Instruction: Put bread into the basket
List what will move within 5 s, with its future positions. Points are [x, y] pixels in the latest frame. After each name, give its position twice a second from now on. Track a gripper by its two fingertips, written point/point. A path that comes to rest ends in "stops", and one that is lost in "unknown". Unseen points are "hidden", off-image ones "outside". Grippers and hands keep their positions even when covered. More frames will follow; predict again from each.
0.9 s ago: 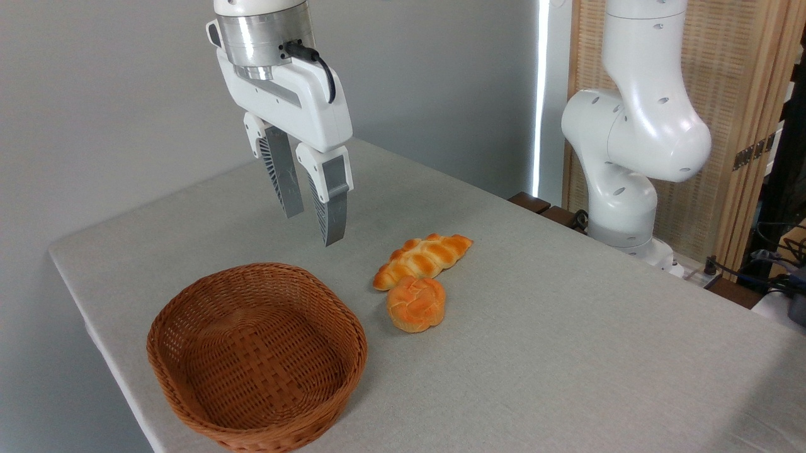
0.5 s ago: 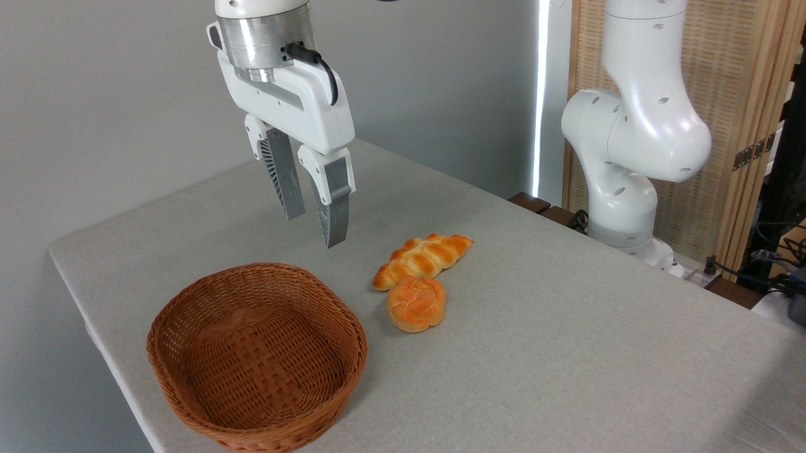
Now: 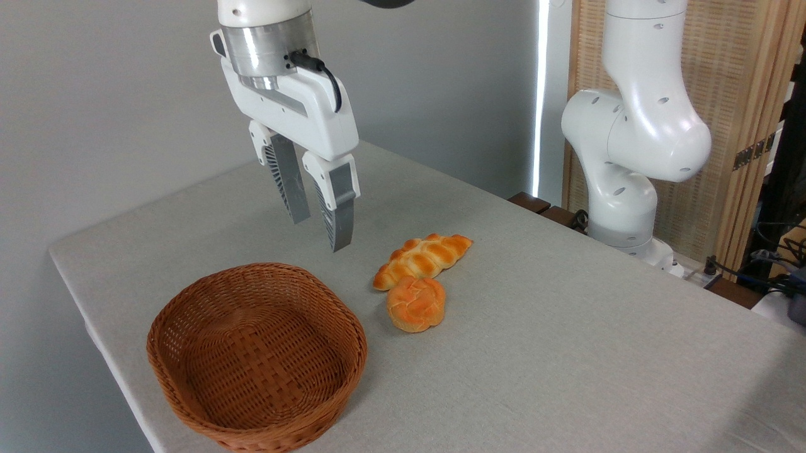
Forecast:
white gripper with gray fingers: [302, 220]/[341, 248] [351, 234]/[392, 262] [369, 250]/[410, 277] [387, 266]/[428, 292] [402, 279]/[442, 306] [403, 283]/[443, 310] [403, 284]/[445, 312] [404, 286]/[444, 312] [409, 289]/[438, 310] [412, 292]/[435, 308] [404, 289]/[426, 305]

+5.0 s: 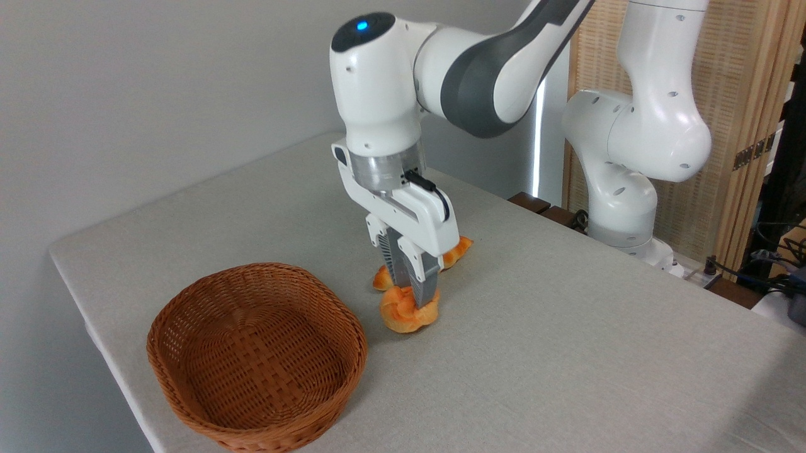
round orange bread bun: [409, 307] [366, 282] [313, 265] [262, 267] [240, 277] [244, 303] [257, 333] stops
white gripper with gray fingers: [404, 289]/[426, 305] [365, 264]/[384, 279] [313, 248]/[332, 263] [263, 252]/[278, 268] [241, 262]/[254, 278] [235, 265]/[249, 284] [231, 257]/[249, 284] [247, 239]/[274, 271] [279, 222]/[317, 254] [287, 222]/[328, 253] [290, 225]/[330, 255]

